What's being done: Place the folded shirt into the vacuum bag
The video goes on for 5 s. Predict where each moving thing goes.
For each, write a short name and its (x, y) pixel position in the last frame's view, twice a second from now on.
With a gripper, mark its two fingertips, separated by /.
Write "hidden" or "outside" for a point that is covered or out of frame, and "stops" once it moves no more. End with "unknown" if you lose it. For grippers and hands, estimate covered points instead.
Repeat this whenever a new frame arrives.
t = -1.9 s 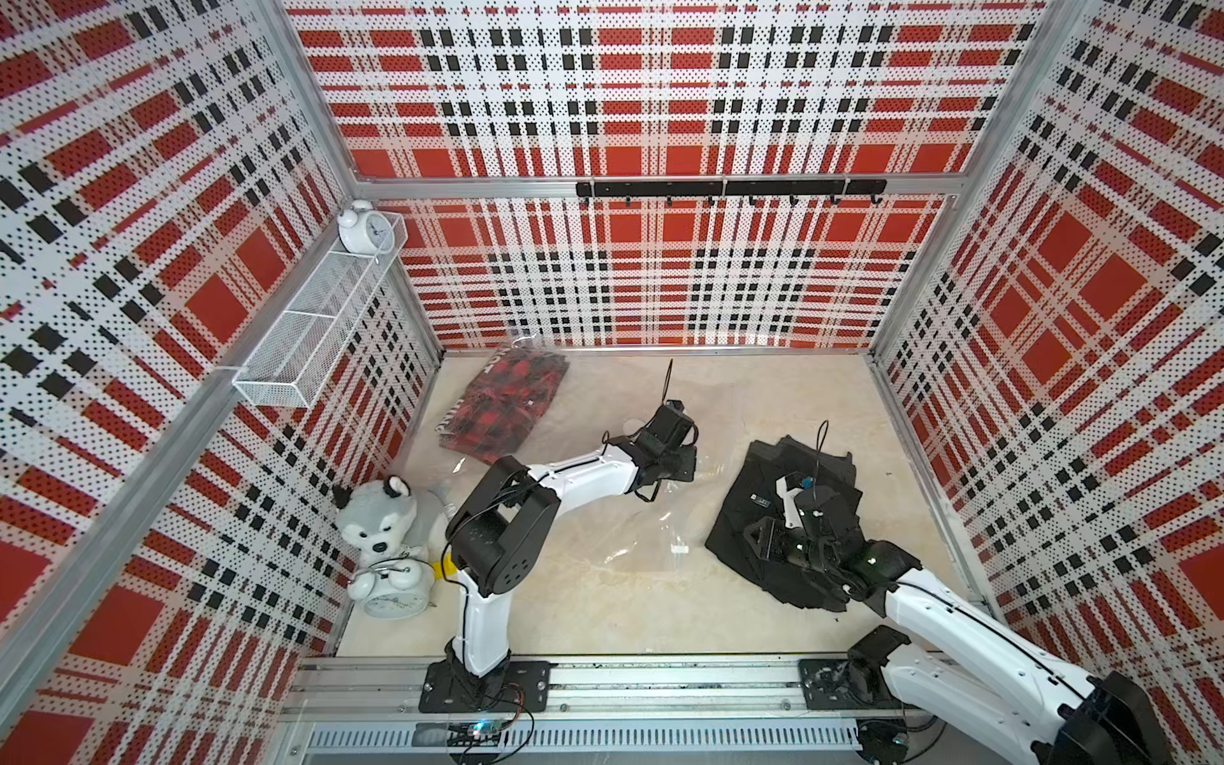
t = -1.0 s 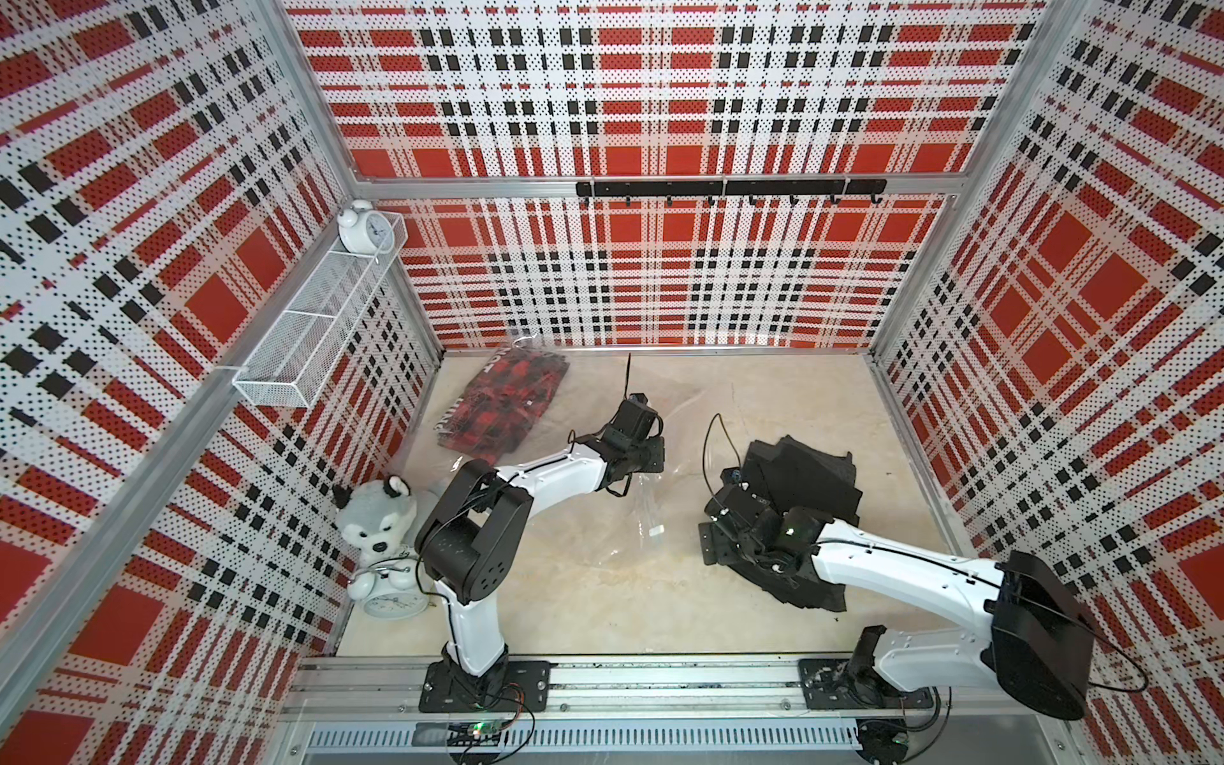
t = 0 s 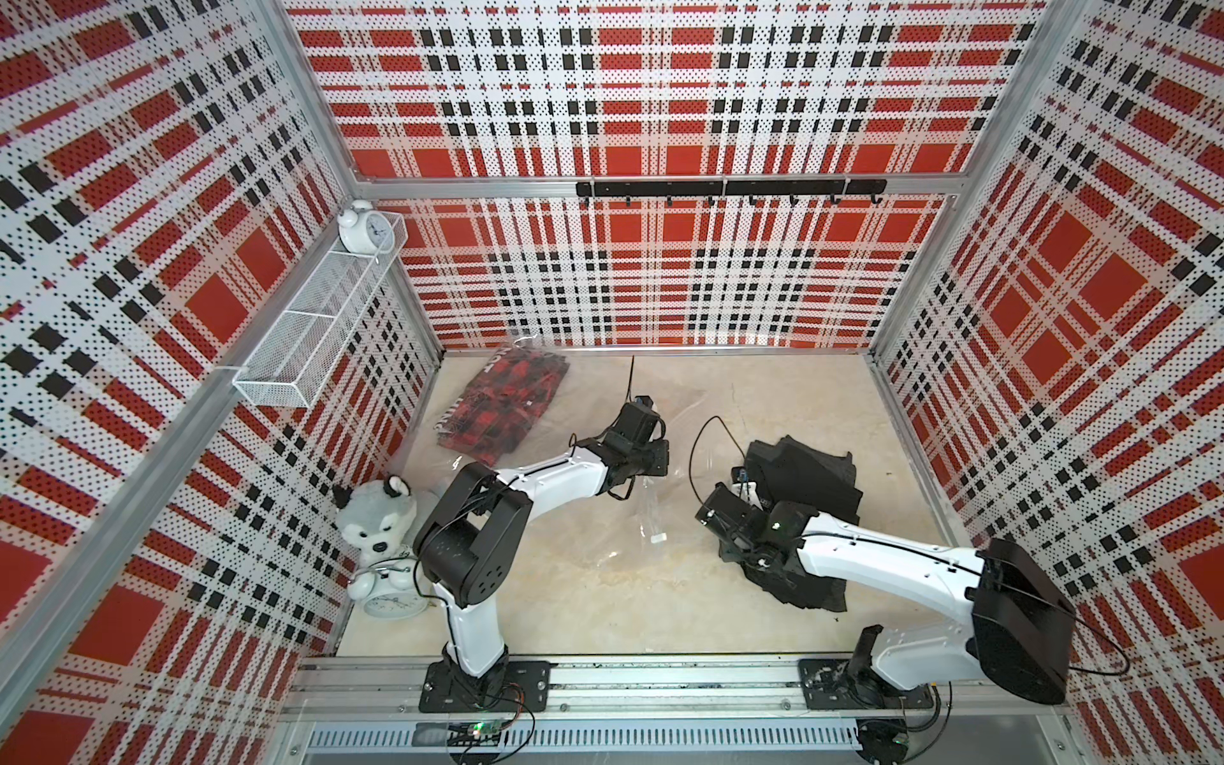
clear vacuum bag: (576, 453) (593, 460) (610, 467) (625, 473) (631, 474) stops
red plaid shirt: (501, 402) (512, 405) (523, 408) (533, 412) (542, 414) stops
robot's left gripper: (660, 457)/(661, 457) (696, 466)/(697, 466) (720, 473)/(721, 474) (743, 485)/(745, 486) (752, 493)/(754, 493) (750, 489)/(751, 489) (755, 493)/(756, 493) (754, 494)/(755, 495) (756, 484)/(758, 485) (761, 484)/(763, 484) (758, 467)/(778, 471)
robot's right gripper: (742, 530)/(744, 530) (769, 524)/(771, 525) (791, 510)/(793, 511) (797, 506)/(799, 506) (824, 499)/(825, 500) (819, 491)/(820, 492) (769, 497)/(770, 497) (751, 530)/(752, 530) (748, 536)/(751, 536) (764, 500)/(797, 513) (808, 453)/(838, 471)

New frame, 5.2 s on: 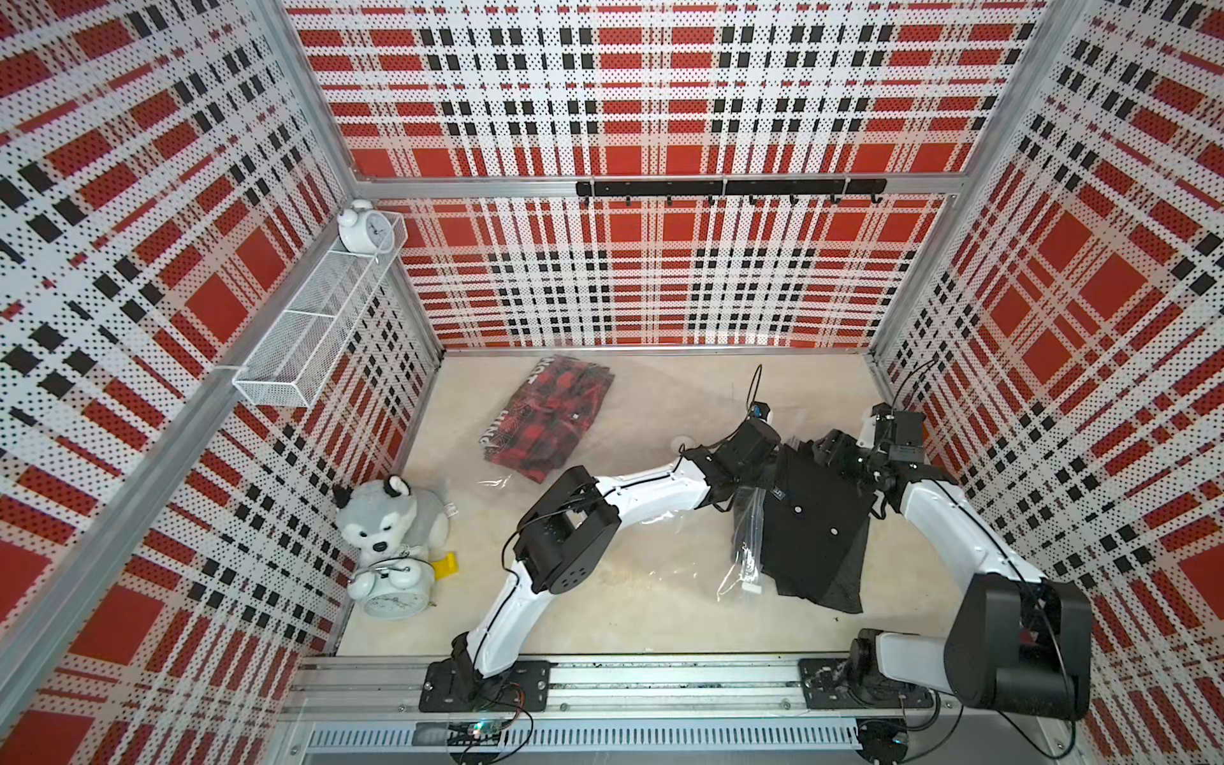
robot's right gripper: (816, 445)/(844, 463) (813, 444)/(835, 457) (808, 442)/(832, 453) (804, 447)/(816, 452) (809, 448)/(810, 448) (803, 440)/(804, 441) (806, 436)/(807, 437) (802, 439)/(821, 446) (817, 430)/(849, 444) (798, 450)/(828, 460) (801, 457)/(802, 457)

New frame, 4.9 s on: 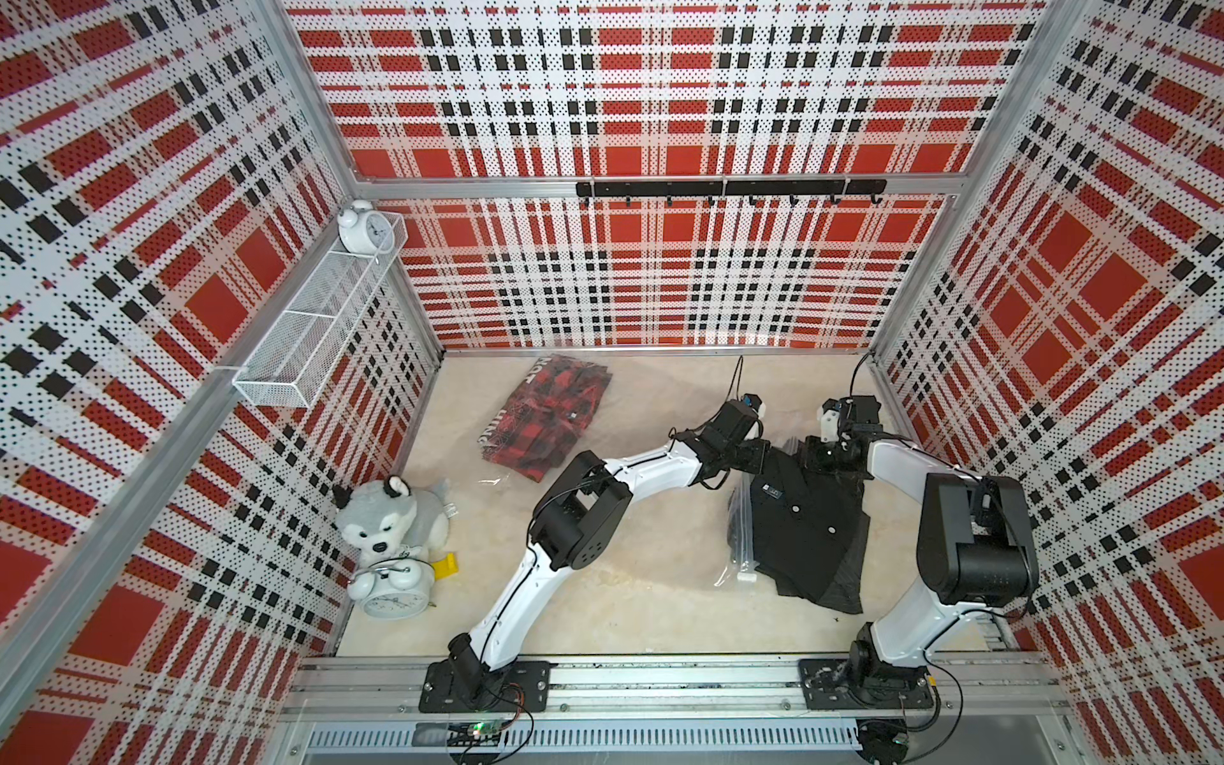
robot's right gripper: (802, 458)/(803, 459) (791, 449)/(792, 449) (785, 449)/(805, 454) (845, 467)/(878, 490) (840, 481)/(853, 493) (840, 464)/(844, 467) (835, 476)/(851, 488) (833, 471)/(834, 472) (799, 452)/(801, 452) (793, 458)/(795, 458) (798, 445)/(800, 446)

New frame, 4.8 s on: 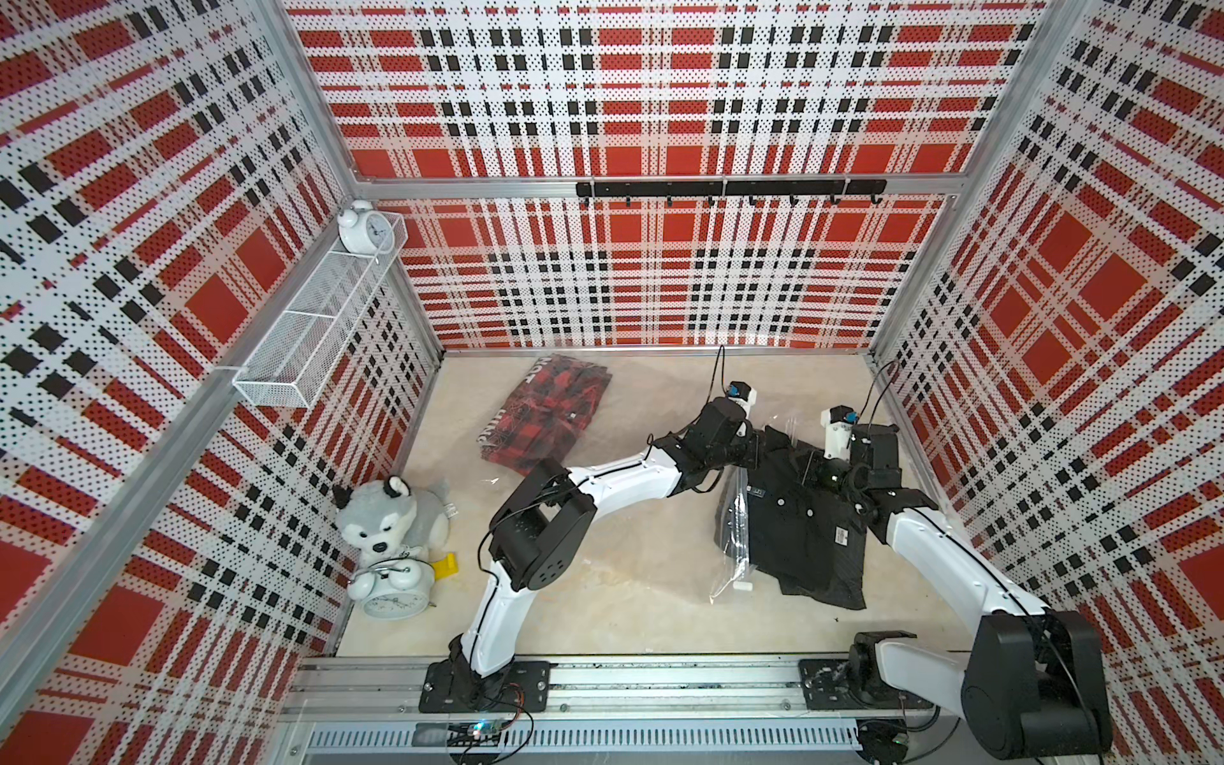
black folded shirt: (784, 505) (780, 503) (778, 503) (776, 503) (774, 503) (766, 502) (746, 500) (737, 499) (736, 499) (726, 496) (709, 491)
robot's right gripper: (791, 456)/(793, 457) (807, 442)/(809, 443) (807, 448)/(837, 467) (809, 499)/(837, 519) (804, 518)/(824, 534) (796, 522)/(799, 525) (772, 512)/(774, 514) (752, 514)/(766, 524) (779, 492)/(799, 505) (762, 505)/(768, 509) (735, 494)/(737, 495)

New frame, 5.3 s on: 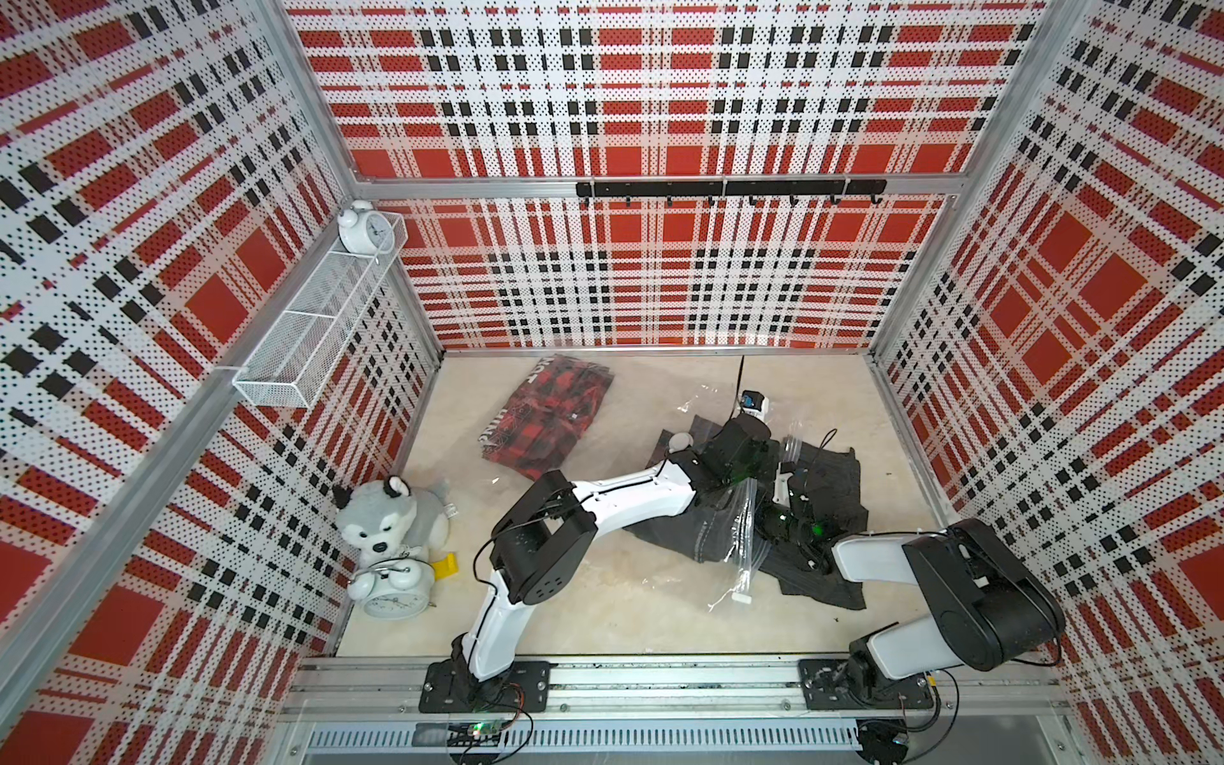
black folded shirt: (702, 490) (700, 490) (677, 471) (649, 453) (636, 451) (625, 447) (622, 446) (620, 445) (618, 444) (627, 453) (628, 453)
clear vacuum bag: (637, 470) (635, 469) (633, 467) (629, 463) (629, 462) (629, 461) (627, 463) (624, 462) (618, 455) stops
robot's left gripper: (771, 445)/(772, 446) (770, 440)/(771, 440) (767, 436)/(768, 436) (762, 431)/(763, 431) (763, 431)/(765, 431) (764, 431)/(766, 431) (762, 422)/(763, 422) (754, 414)/(756, 415) (727, 395)/(729, 395) (700, 383)/(702, 383) (688, 392)/(690, 392)
robot's right gripper: (725, 498)/(735, 508) (725, 513)/(736, 522) (685, 494)/(688, 496) (656, 476)/(660, 481) (668, 502)/(675, 511) (629, 489)/(631, 492) (662, 506)/(672, 517) (661, 447)/(665, 451) (648, 441)/(657, 451) (700, 468)/(724, 482) (772, 472)/(797, 491)

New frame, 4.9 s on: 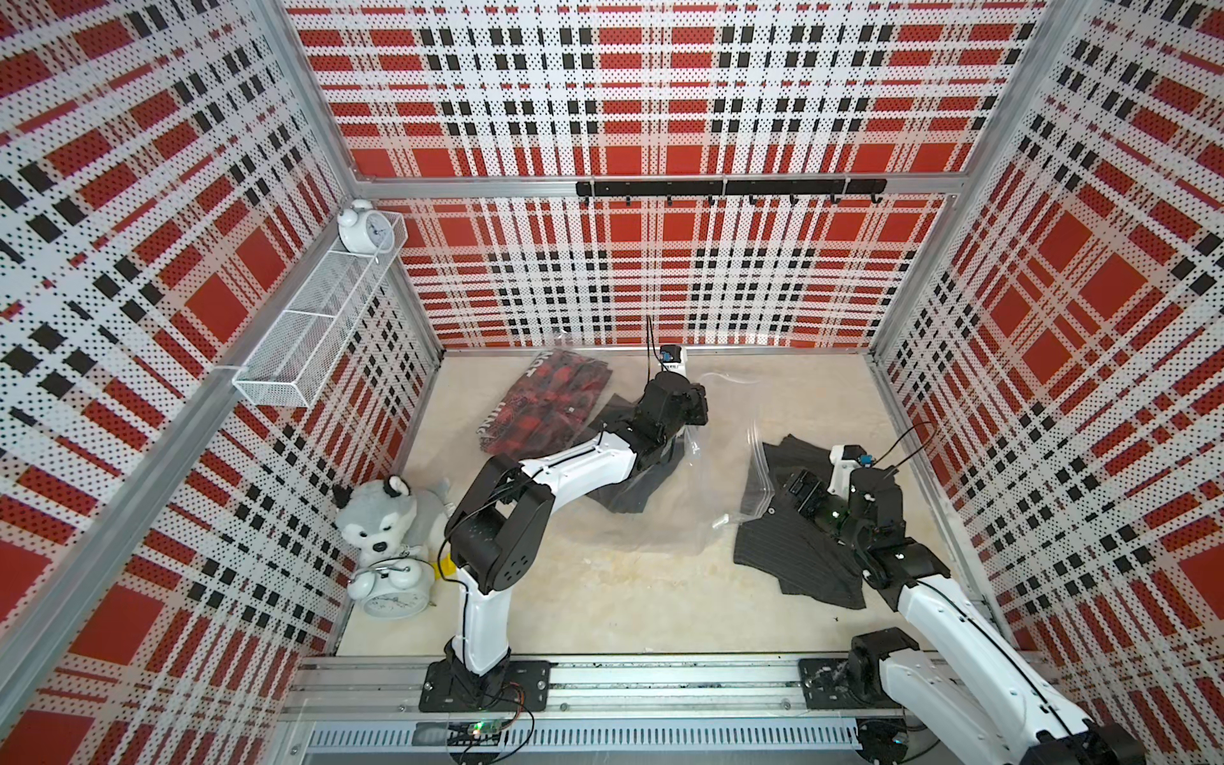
dark grey pinstriped shirt: (803, 526) (803, 526) (803, 526) (803, 528) (803, 530) (824, 543) (832, 537) (828, 524) (822, 537) (809, 539) (808, 540)
clear vacuum bag: (616, 448) (609, 444) (605, 442) (610, 444) (614, 446) (633, 448) (641, 449) (641, 469) (641, 470) (641, 472) (629, 477)
robot's left gripper: (695, 387)/(697, 387) (653, 402)/(654, 402) (642, 382)/(643, 381) (647, 383)/(648, 383) (674, 376)/(676, 376) (716, 388)/(718, 388) (726, 394)/(727, 395) (739, 439)/(741, 439) (749, 446)/(751, 447) (762, 453)/(763, 453) (763, 451)/(764, 451)
robot's right gripper: (769, 473)/(795, 493) (772, 463)/(800, 481) (772, 453)/(807, 467) (751, 447)/(785, 453) (761, 462)/(785, 466) (810, 476)/(812, 477) (838, 465)/(840, 466) (843, 451)/(845, 452) (817, 471)/(819, 472) (788, 474)/(790, 475) (770, 492)/(771, 493)

